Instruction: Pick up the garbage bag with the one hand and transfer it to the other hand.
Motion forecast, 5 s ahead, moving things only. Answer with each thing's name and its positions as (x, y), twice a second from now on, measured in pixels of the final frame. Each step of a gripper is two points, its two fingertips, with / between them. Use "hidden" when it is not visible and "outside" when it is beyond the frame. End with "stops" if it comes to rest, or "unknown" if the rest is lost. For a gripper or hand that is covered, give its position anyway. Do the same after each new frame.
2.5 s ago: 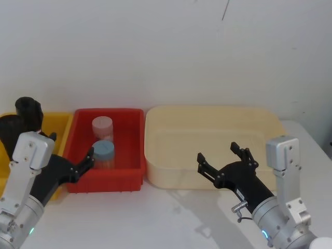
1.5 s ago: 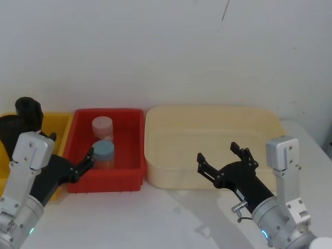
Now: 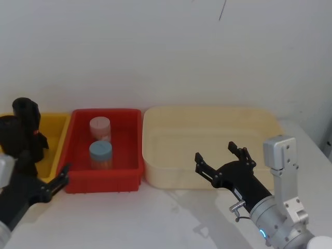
black garbage bag roll: (17, 148) (17, 148) (17, 148) (17, 148) (17, 148) (17, 148) (20, 148) (25, 148) (28, 148) (29, 139) (39, 128)
left gripper: (26, 153)/(67, 165) (4, 155)/(29, 167) (0, 151)/(12, 163) (0, 147)/(15, 159) (0, 137)/(21, 150) (0, 129)/(27, 142) (9, 123)/(38, 133) (21, 120)/(43, 128) (28, 120)/(44, 126) (29, 111)/(44, 118) (37, 99)/(54, 106)

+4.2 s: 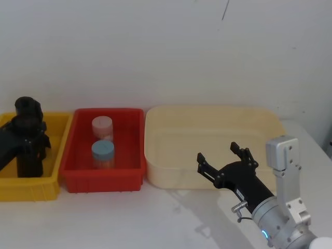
black garbage bag roll: (29, 147) (29, 134) (48, 125) (72, 118) (95, 111) (113, 113) (128, 118) (130, 120) (132, 123) (133, 123) (135, 123)
left gripper: (29, 119)/(44, 126) (28, 105)/(45, 112) (46, 96)/(63, 102) (68, 88)/(85, 94) (91, 79)/(108, 85) (111, 82)/(127, 88) (130, 88)/(145, 94) (132, 91)/(147, 96) (135, 93)/(149, 99) (136, 93)/(150, 100) (138, 93)/(153, 99)
right gripper: (200, 156)/(233, 145) (200, 156)/(233, 145) (188, 156)/(221, 143) (173, 156)/(205, 142) (159, 156)/(189, 140) (140, 157)/(169, 140) (120, 159)/(148, 141) (121, 154)/(149, 137) (122, 149)/(150, 133) (116, 147)/(143, 131) (111, 144)/(136, 131)

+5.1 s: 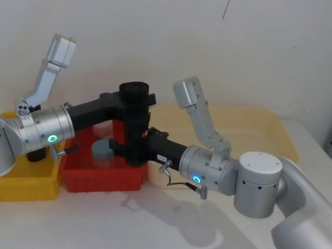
black garbage bag roll: (135, 123) (140, 119) (145, 116) (150, 112) (178, 99) (192, 112) (190, 138) stops
left gripper: (139, 93)/(154, 99) (135, 92)/(152, 100) (131, 91)/(150, 101) (127, 90)/(148, 102) (108, 85)/(132, 93) (88, 87)/(114, 92) (67, 94)/(95, 96) (53, 99)/(84, 100) (50, 100)/(80, 101) stops
right gripper: (111, 143)/(135, 130) (118, 137)/(138, 125) (125, 130)/(141, 120) (131, 123)/(145, 115) (159, 108)/(173, 103) (176, 103)/(194, 99) (177, 99)/(203, 94) (175, 90)/(207, 82) (161, 77)/(193, 66) (130, 106)/(161, 91) (111, 122)/(142, 104)

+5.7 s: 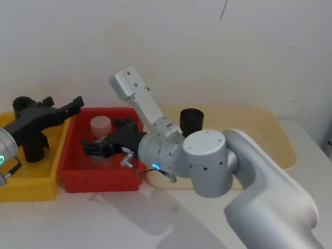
blue-lidded toothpick jar: (102, 155) (102, 155) (102, 155) (102, 155) (102, 155) (102, 155) (102, 155) (100, 154) (107, 147) (132, 116) (160, 87)
right gripper: (85, 143)/(115, 122) (79, 147)/(109, 125) (79, 147)/(109, 126) (81, 147)/(111, 127) (83, 150)/(112, 131) (85, 155)/(113, 138) (84, 157)/(111, 142) (86, 155)/(106, 142) (95, 141)/(113, 131) (121, 107)/(140, 100) (152, 76)/(171, 72)

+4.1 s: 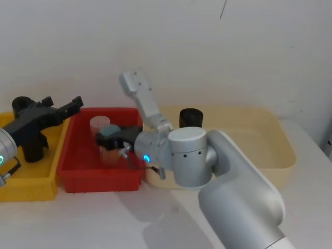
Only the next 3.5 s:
blue-lidded toothpick jar: (109, 145) (137, 108) (166, 87) (178, 120) (177, 142) stops
left gripper: (49, 101)/(80, 101) (49, 101)/(80, 101) (49, 101)/(80, 101) (49, 101)/(80, 101) (49, 101)/(80, 101) (50, 100)/(81, 101) (52, 100)/(82, 101) (56, 103)/(85, 104)
right gripper: (97, 137)/(115, 129) (127, 99)/(146, 93) (158, 76)/(178, 72) (171, 77)/(198, 73) (160, 81)/(192, 75) (141, 104)/(172, 91) (120, 136)/(151, 116) (107, 150)/(140, 128)

